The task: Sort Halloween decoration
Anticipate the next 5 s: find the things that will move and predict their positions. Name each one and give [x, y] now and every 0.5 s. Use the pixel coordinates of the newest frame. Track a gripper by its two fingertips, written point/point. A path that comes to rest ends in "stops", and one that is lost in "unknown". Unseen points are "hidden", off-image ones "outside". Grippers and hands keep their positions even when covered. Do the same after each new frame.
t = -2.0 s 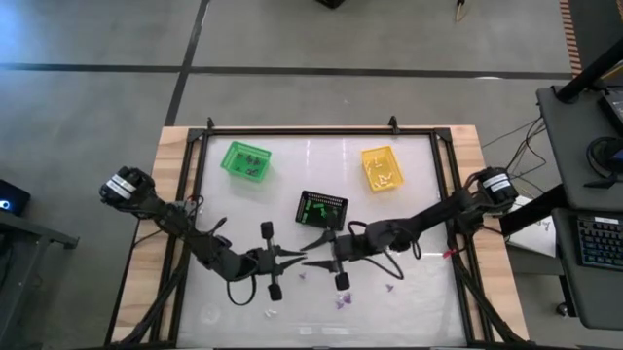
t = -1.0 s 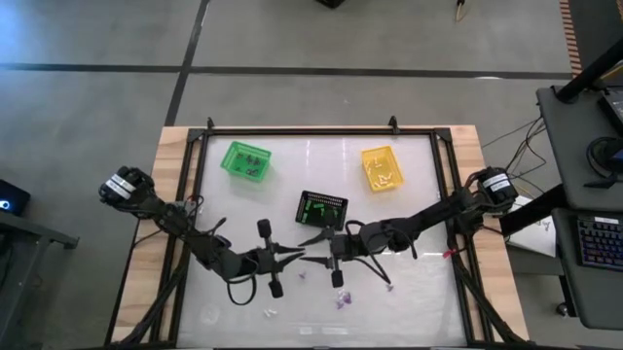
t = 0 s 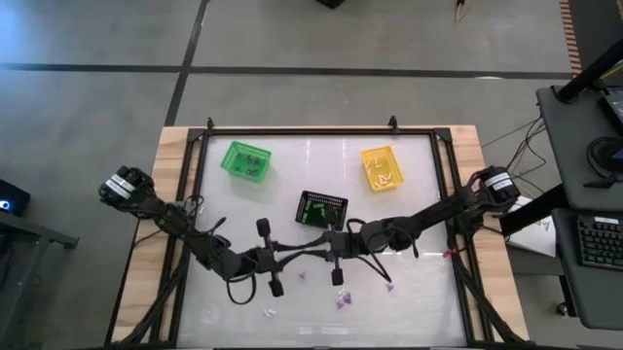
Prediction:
small purple decoration: [302, 276] [302, 276] [302, 276] [302, 276] [302, 276] [302, 276] [302, 276] [302, 276] [302, 276] [294, 259] hidden
robot's left gripper: [304, 248]/[305, 250] [304, 245]/[305, 253] [302, 245]/[304, 254] [303, 245]/[305, 253] [303, 245]/[305, 254] [301, 264]/[301, 273] [303, 273]/[302, 287] [304, 271]/[304, 282] [303, 276]/[303, 279] [297, 267]/[297, 267] [261, 194]/[261, 194]
robot's right gripper: [300, 249]/[299, 249] [301, 245]/[301, 245] [331, 193]/[332, 192] [389, 162]/[389, 162] [380, 161]/[386, 158] [377, 166]/[383, 162] [370, 180]/[376, 175] stops

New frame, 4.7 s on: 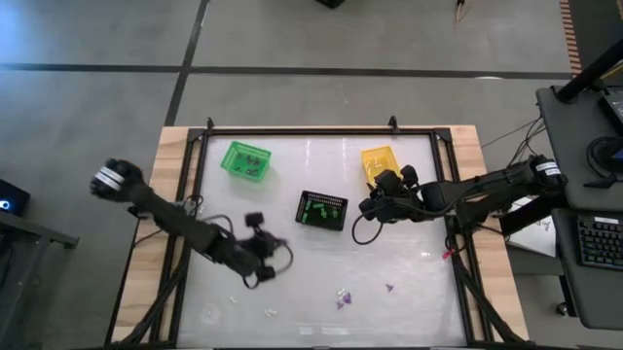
small purple decoration: [286, 242] hidden hidden hidden [252, 161] stops
small purple decoration: [389, 288] [389, 288] [389, 288] [389, 288] [389, 288] hidden hidden hidden hidden hidden [290, 191]
robot's left gripper: [286, 242]/[286, 242] [248, 175]/[248, 175] [237, 160]/[239, 161] [242, 162]/[247, 166] [272, 182]/[275, 187] [274, 188]/[277, 194] [274, 188]/[277, 194] [275, 192]/[278, 198] [277, 197]/[280, 203] [280, 215]/[282, 222] [264, 213]/[266, 220]
robot's right gripper: [368, 184]/[373, 179] [368, 184]/[373, 179] [367, 185]/[373, 181] [363, 199]/[368, 194] [359, 251]/[362, 246] [387, 274]/[390, 267] [389, 289]/[393, 280] [387, 292]/[390, 285] [389, 288]/[389, 288] [372, 274]/[372, 274] [308, 220]/[308, 219]

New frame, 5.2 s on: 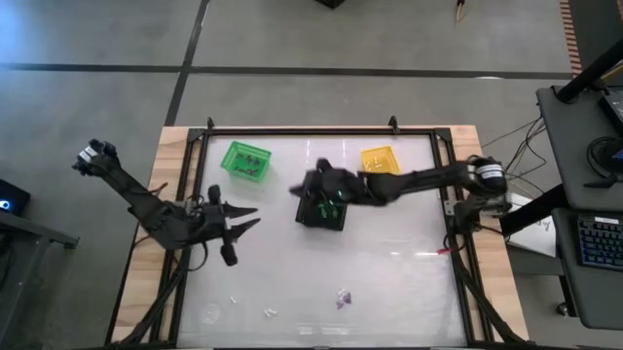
small purple decoration: [290, 191] [264, 159] hidden hidden [249, 159] stops
robot's left gripper: [258, 211]/[260, 218] [248, 203]/[250, 211] [247, 202]/[249, 210] [247, 202]/[250, 210] [248, 203]/[250, 211] [256, 218]/[258, 225] [266, 246]/[267, 252] [253, 276]/[255, 281] [228, 297]/[226, 302] [233, 297]/[231, 303] [233, 297]/[231, 302]
robot's right gripper: [291, 191]/[291, 191] [265, 158]/[265, 158] [251, 153]/[251, 153] [251, 152]/[253, 149] [255, 162]/[258, 156] [296, 200]/[297, 193] [328, 233]/[328, 226] [330, 237]/[331, 230] stops

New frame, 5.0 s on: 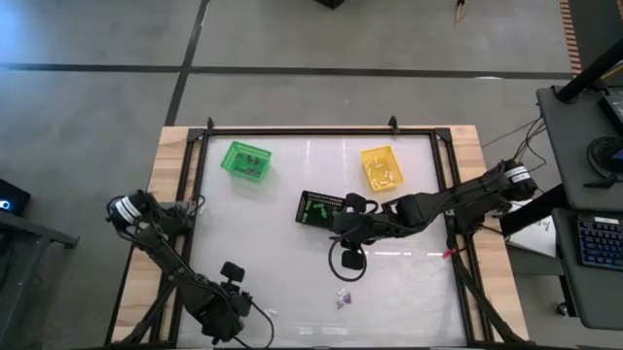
small white bone decoration: hidden hidden hidden hidden hidden [286, 247] [291, 247] [297, 246] [306, 244] [314, 247] [314, 246]
robot's left gripper: [233, 297]/[231, 302] [232, 300]/[232, 301] [249, 288]/[249, 288] [271, 272]/[271, 272] [282, 267]/[282, 267] [288, 247]/[288, 247] [291, 253]/[291, 253] [295, 249]/[295, 249] [306, 245]/[306, 245] [316, 248]/[316, 248] [315, 246]/[315, 246]
robot's right gripper: [331, 237]/[331, 231] [331, 237]/[331, 232] [332, 242]/[332, 236] [318, 252]/[317, 247] [318, 255]/[317, 249] [318, 257]/[316, 251] [317, 255]/[316, 249] [315, 258]/[312, 243] [311, 251]/[309, 236] stops

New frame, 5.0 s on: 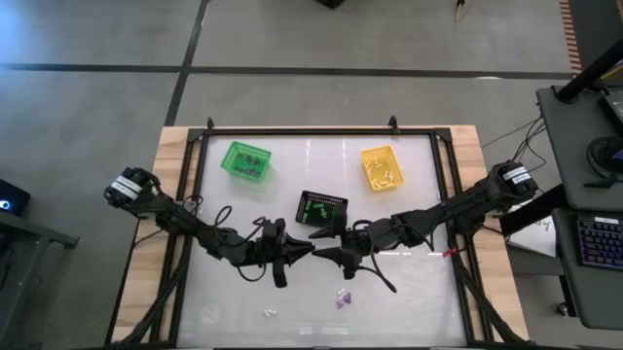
small white bone decoration: [314, 246] [314, 245] [313, 245] [313, 244] [313, 244] [313, 244] [313, 244] [313, 244] [313, 243] [320, 230] [338, 201]
robot's left gripper: [315, 246]/[315, 246] [315, 247]/[315, 247] [315, 247]/[315, 247] [315, 247]/[315, 247] [315, 247]/[315, 247] [315, 247]/[315, 247] [315, 246]/[315, 246] [315, 246]/[315, 246] [315, 247]/[315, 247] [313, 236]/[313, 236] [334, 200]/[334, 200]
robot's right gripper: [312, 251]/[309, 237] [312, 248]/[310, 239] [312, 247]/[311, 240] [312, 246]/[310, 236] [313, 247]/[311, 237] [313, 247]/[311, 237] [313, 247]/[312, 239] [313, 246]/[312, 241] [313, 247]/[312, 240] [326, 235]/[325, 225] [365, 211]/[367, 203]

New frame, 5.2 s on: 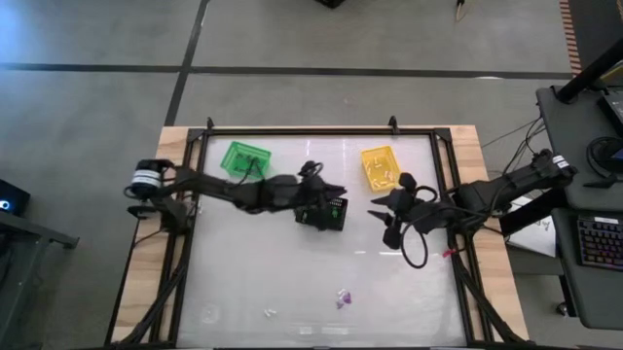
small white bone decoration: [346, 190] [364, 165] [376, 163] stops
robot's left gripper: [345, 189]/[345, 189] [363, 165]/[363, 165] [374, 163]/[374, 163] [375, 160]/[376, 161] [376, 162]/[378, 167] [358, 153]/[359, 160] [310, 201]/[311, 209] [289, 234]/[290, 242] [285, 246]/[286, 254] stops
robot's right gripper: [369, 211]/[371, 202] [371, 217]/[373, 211] [374, 233]/[375, 226] [374, 234]/[374, 227] [373, 234]/[374, 227] [370, 241]/[371, 236] [362, 270]/[362, 266] [343, 286]/[342, 279] [342, 295]/[339, 286] [340, 292]/[339, 286] [338, 290]/[336, 282]

